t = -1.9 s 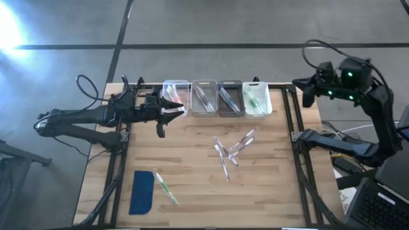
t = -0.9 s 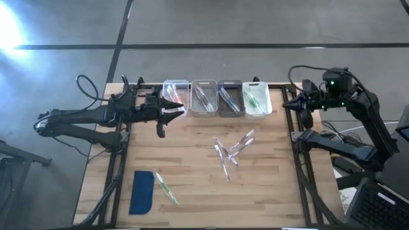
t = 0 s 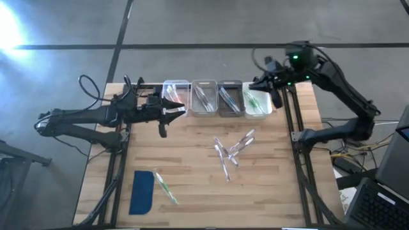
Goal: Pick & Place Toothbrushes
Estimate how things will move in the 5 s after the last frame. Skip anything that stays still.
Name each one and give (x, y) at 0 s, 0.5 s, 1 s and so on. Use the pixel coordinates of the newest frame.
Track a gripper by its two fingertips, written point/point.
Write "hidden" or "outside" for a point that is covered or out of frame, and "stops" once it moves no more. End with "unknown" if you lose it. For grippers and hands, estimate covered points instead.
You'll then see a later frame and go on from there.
purple and white toothbrush: (242, 148) (242, 148) (242, 148) (242, 148) (242, 148) (241, 148) (241, 148) (241, 147) (240, 147) (240, 145) (237, 131)
purple and white toothbrush: (226, 152) (226, 152) (226, 152) (226, 152) (226, 152) (226, 152) (225, 152) (224, 152) (223, 151) (223, 150) (222, 145)
robot's right gripper: (251, 88)/(251, 88) (230, 104)/(230, 104) (250, 123)/(250, 123) (258, 135)/(258, 134) (253, 145)/(250, 140) (248, 152)/(246, 145) (249, 150)/(246, 144) (246, 149)/(243, 143) (245, 150)/(242, 144) (245, 146)/(244, 146) (246, 137)/(246, 136)

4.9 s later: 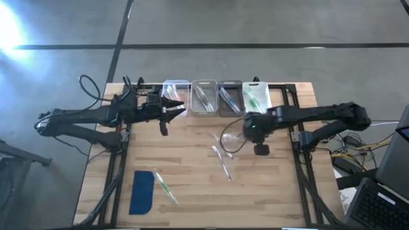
purple and white toothbrush: (239, 137) (231, 105) (229, 102) (227, 100) (227, 100) (229, 101) (231, 102) (231, 102) (230, 101) (226, 90) (215, 65)
robot's left gripper: (185, 102)/(186, 108) (185, 102)/(186, 108) (192, 98)/(193, 104) (207, 98)/(208, 104) (230, 100)/(231, 106) (235, 100)/(235, 106) (235, 103)/(235, 105) (234, 103)/(234, 104) (234, 102)/(234, 103) (231, 92)/(232, 93) (217, 64)/(218, 64)
robot's right gripper: (248, 140)/(248, 140) (238, 117)/(238, 116) (230, 109)/(230, 108) (229, 107)/(229, 106) (229, 107)/(229, 106) (229, 107)/(229, 106) (228, 109)/(229, 107) (235, 113)/(236, 103) (260, 111)/(260, 95) (275, 105)/(278, 87) (274, 105)/(277, 87)

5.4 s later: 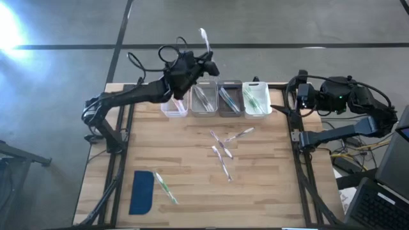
purple and white toothbrush: (208, 51) (203, 61) (203, 74) (204, 87) (204, 96) stops
robot's left gripper: (210, 51)/(211, 51) (204, 60)/(204, 59) (203, 78)/(204, 78) (204, 89)/(205, 89) (203, 95)/(204, 94) (201, 94)/(204, 92) (203, 91)/(209, 87) (213, 51)/(222, 47) (218, 21)/(229, 26) (195, 49)/(204, 58) (181, 75)/(188, 85)
robot's right gripper: (272, 105)/(275, 89) (269, 105)/(272, 91) (267, 105)/(269, 93) (261, 106)/(263, 95) (253, 111)/(255, 97) (240, 118)/(242, 103) (230, 131)/(229, 115) (233, 130)/(232, 114) (229, 126)/(228, 111) (249, 114)/(248, 100) (278, 105)/(278, 92)

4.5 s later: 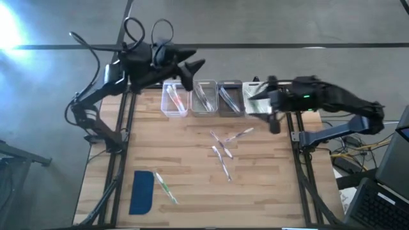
green and white toothbrush: (166, 188) (166, 188) (166, 188) (166, 188) (166, 188) (166, 188) (166, 188) (166, 187) (166, 188) (171, 189) (177, 184)
robot's left gripper: (195, 49)/(204, 58) (181, 75)/(188, 85) (175, 100)/(179, 112) (184, 135)/(182, 147) (167, 152)/(160, 161) (161, 164)/(154, 172) (162, 172)/(155, 179) (165, 175)/(158, 182) (164, 175)/(159, 181) (165, 179)/(165, 179) (171, 177)/(171, 177)
robot's right gripper: (249, 114)/(248, 100) (278, 105)/(278, 92) (292, 103)/(293, 90) (300, 104)/(302, 87) (291, 104)/(292, 88) (287, 97)/(289, 85) (288, 89)/(292, 79) (289, 86)/(294, 75) stops

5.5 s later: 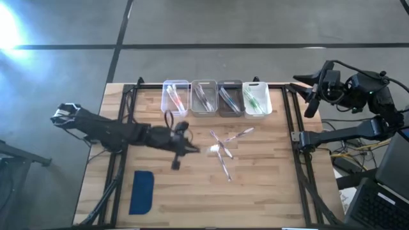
green and white toothbrush: (199, 151) (212, 113) (233, 99) (262, 91) (267, 89) (270, 88) (270, 86) (271, 84) (271, 82) (272, 80) (264, 84)
robot's left gripper: (200, 152)/(200, 152) (214, 118)/(214, 119) (235, 104)/(235, 105) (262, 97)/(262, 98) (270, 94)/(270, 95) (270, 93)/(270, 93) (270, 94)/(270, 95) (266, 90)/(267, 101) (234, 87)/(237, 101) (207, 86)/(212, 98) (197, 89)/(202, 100)
robot's right gripper: (289, 84)/(292, 78) (278, 92)/(279, 87) (273, 98)/(274, 93) (274, 99)/(274, 90) (273, 98)/(274, 87) (267, 95)/(268, 87) (268, 92)/(268, 91) (271, 91)/(271, 90) (274, 91)/(274, 90) (271, 89)/(271, 89) (265, 94)/(266, 94)

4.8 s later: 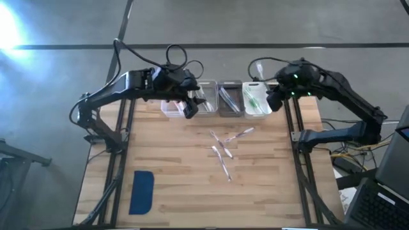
green and white toothbrush: (265, 82) (262, 87) (258, 91) (256, 96) (255, 99) stops
robot's left gripper: (199, 88)/(204, 100) (192, 90)/(197, 102) (183, 86)/(189, 98) (179, 84)/(185, 96) (178, 83)/(185, 95) (179, 84)/(185, 95) (179, 84)/(185, 95) (179, 83)/(185, 95) (179, 85)/(185, 97) (181, 87)/(187, 99) (190, 92)/(192, 105)
robot's right gripper: (267, 92)/(268, 91) (265, 94)/(265, 94) (259, 96)/(260, 95) (257, 100)/(257, 99) (256, 102)/(257, 102) (255, 103)/(257, 102) (253, 104)/(257, 101) (254, 90)/(258, 87) (267, 82)/(268, 80) (275, 83)/(275, 83) (280, 76)/(280, 76)

